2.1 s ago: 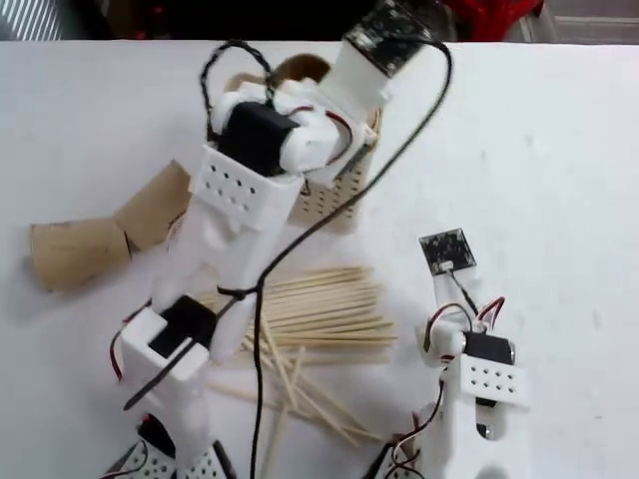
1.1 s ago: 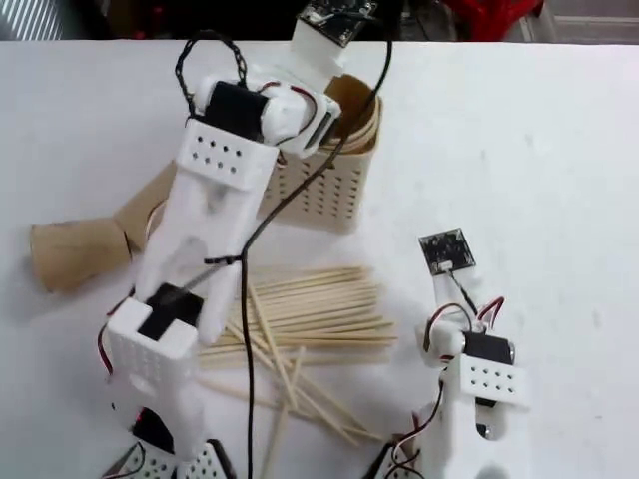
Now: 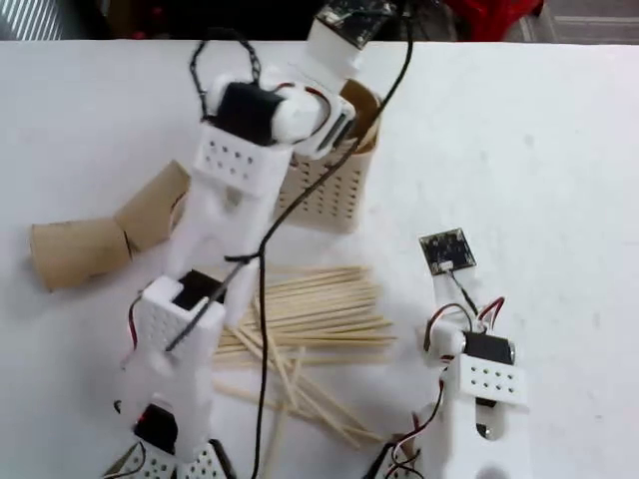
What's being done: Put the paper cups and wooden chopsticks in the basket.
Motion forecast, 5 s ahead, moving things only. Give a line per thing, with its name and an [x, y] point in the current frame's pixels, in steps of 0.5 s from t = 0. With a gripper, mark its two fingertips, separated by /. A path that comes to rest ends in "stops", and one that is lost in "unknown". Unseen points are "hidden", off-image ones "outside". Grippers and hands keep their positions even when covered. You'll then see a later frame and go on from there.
brown paper cup: [79, 253] [79, 253] [79, 253] [89, 245] [99, 236] [120, 223] [156, 192] hidden [137, 70] [268, 57] [298, 78]
brown paper cup: [164, 207] [164, 207] [164, 207] [169, 200] [175, 194] [187, 180] [191, 170] [188, 171] [188, 171] hidden [188, 171]
left gripper: [308, 113]/[332, 128] [78, 135]/[106, 135] [10, 269]/[44, 258] [35, 259]/[62, 255] [60, 249]/[79, 252] [96, 227]/[109, 236] [142, 202]/[153, 212] [113, 170]/[125, 178] [147, 96]/[160, 103] [273, 84]/[285, 92] [301, 102]/[313, 110]

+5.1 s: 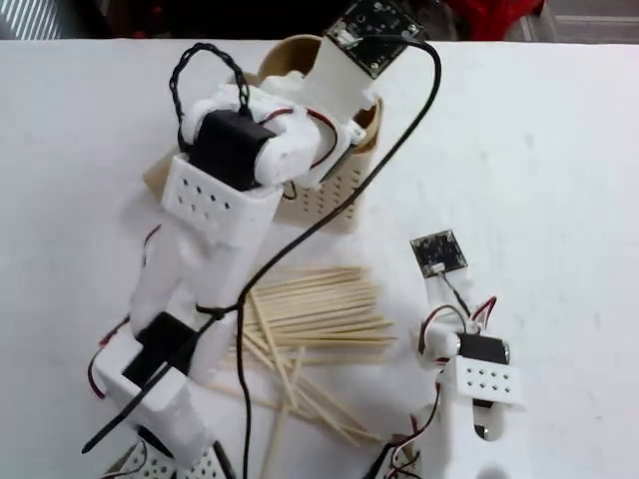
brown paper cup: [304, 82] [310, 90] [324, 98] [336, 108] stops
brown paper cup: [188, 171] [188, 171] [188, 171] [188, 171] [188, 171] [188, 171] [183, 176] [172, 191] [139, 197] [127, 218] [95, 174]
left gripper: [307, 106]/[318, 114] [311, 112]/[327, 124] [312, 106]/[342, 125] [302, 93]/[340, 113] [285, 90]/[316, 108] [177, 85]/[212, 91] [177, 151]/[212, 158] [159, 166]/[191, 168] [109, 166]/[130, 165] [92, 206]/[109, 203] [59, 172]/[71, 170]

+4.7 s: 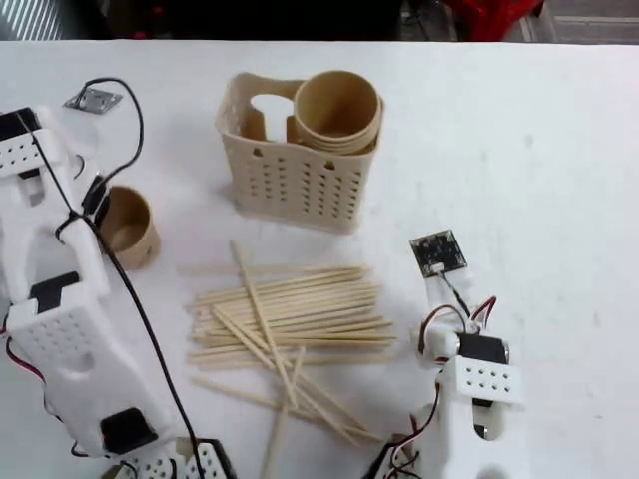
brown paper cup: [125, 228] [76, 138] [185, 129] [295, 120] [331, 99] [331, 104] [336, 110] stops
left gripper: [93, 218]/[104, 215] [37, 142]/[50, 141] [144, 134]/[157, 136] [251, 127]/[264, 131] [286, 109]/[299, 114] [285, 111]/[298, 116] [286, 115]/[318, 124] [292, 114]/[337, 128] [280, 133]/[319, 147] [229, 167]/[266, 177] [178, 200]/[212, 207]
right gripper: [438, 345]/[420, 345] [438, 345]/[420, 345] [438, 345]/[420, 345] [438, 345]/[420, 345] [438, 345]/[420, 345] [438, 345]/[420, 345] [438, 345]/[420, 345] [438, 345]/[420, 345] [440, 326]/[418, 327] [443, 279]/[412, 282] [447, 231]/[406, 237]

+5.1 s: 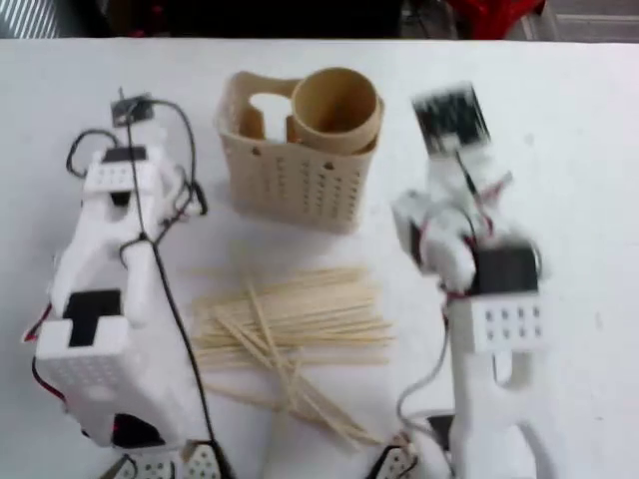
brown paper cup: [337, 116] [336, 116] [335, 116] [387, 128] [430, 140] [455, 143] stops
brown paper cup: [337, 112] [336, 112] [335, 112] [388, 125] [432, 138] [457, 139] stops
brown paper cup: [336, 109] [335, 108] [334, 108] [388, 121] [433, 134] [459, 134] stops
beige perforated basket: [300, 154] [300, 153] [300, 152] [349, 156] [390, 163] [411, 168] stops
wooden chopstick: [265, 325] [265, 325] [265, 325] [265, 325] [265, 325] [265, 325] [265, 325] [265, 325] [265, 321] [266, 299] [274, 265]
wooden chopstick: [280, 425] [280, 425] [280, 425] [280, 425] [280, 425] [280, 425] [280, 425] [280, 425] [284, 429] [307, 448] [327, 463]
left gripper: [168, 207]/[202, 213] [160, 203]/[193, 205] [153, 199]/[185, 198] [153, 199]/[185, 198] [153, 199]/[185, 198] [153, 199]/[185, 198] [149, 199]/[181, 197] [130, 200]/[161, 195] [115, 201]/[146, 194] stops
right gripper: [447, 222]/[404, 228] [412, 177]/[375, 180] [377, 133]/[346, 133] [431, 138]/[409, 136] [472, 147]/[455, 144] [491, 153]/[470, 148] [492, 163]/[457, 157] [374, 254]/[349, 259] [281, 323]/[264, 337] [282, 305]/[270, 316] [289, 275]/[281, 280]

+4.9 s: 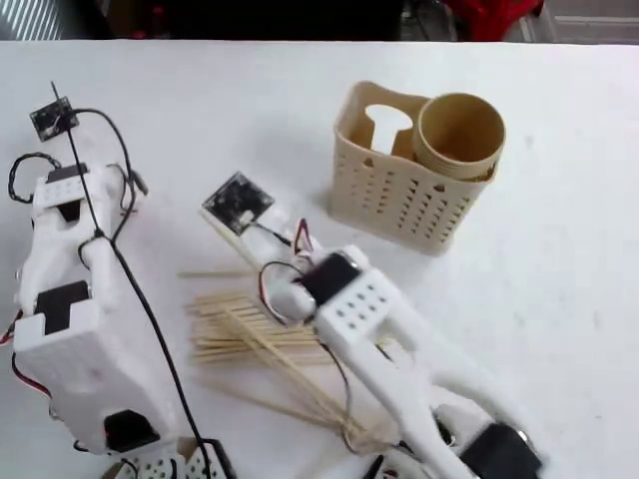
wooden chopstick: [267, 281] [302, 198] [338, 115] [366, 54] [365, 82] [363, 110] stops
wooden chopstick: [292, 368] [292, 368] [292, 368] [292, 368] [292, 368] [292, 368] [292, 368] [284, 380] stops
wooden chopstick: [288, 377] [281, 393] [275, 409] [270, 421] stops
wooden chopstick: [326, 463] [330, 465] [335, 467] stops
right gripper: [283, 291]/[276, 298] [315, 209]/[303, 207] [347, 127]/[330, 115] [371, 82]/[349, 66] [359, 182]/[337, 186] [346, 282]/[326, 305] [300, 340]/[288, 363] [284, 362]/[276, 378] [296, 379]/[291, 394] [314, 397]/[311, 413] [316, 402]/[317, 418]

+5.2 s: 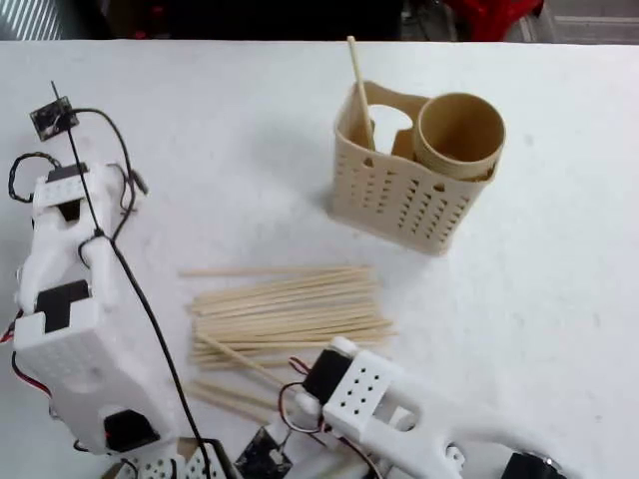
wooden chopstick: [283, 383] [284, 378] [290, 296] [292, 264] [291, 265] [291, 265] [291, 265] [291, 265] [291, 265] [291, 265] [307, 261]
wooden chopstick: [287, 409] [277, 403] [274, 400] [273, 398] [273, 398] [273, 398] [270, 396] stops
right gripper: [313, 401]/[316, 417] [303, 390]/[304, 406] [304, 336]/[304, 359] [298, 352]/[299, 379] [282, 408]/[289, 433] [279, 429]/[291, 453] [299, 405]/[304, 432] [317, 366]/[311, 393] [334, 318]/[318, 340] [299, 264]/[279, 285] [290, 242]/[277, 253]

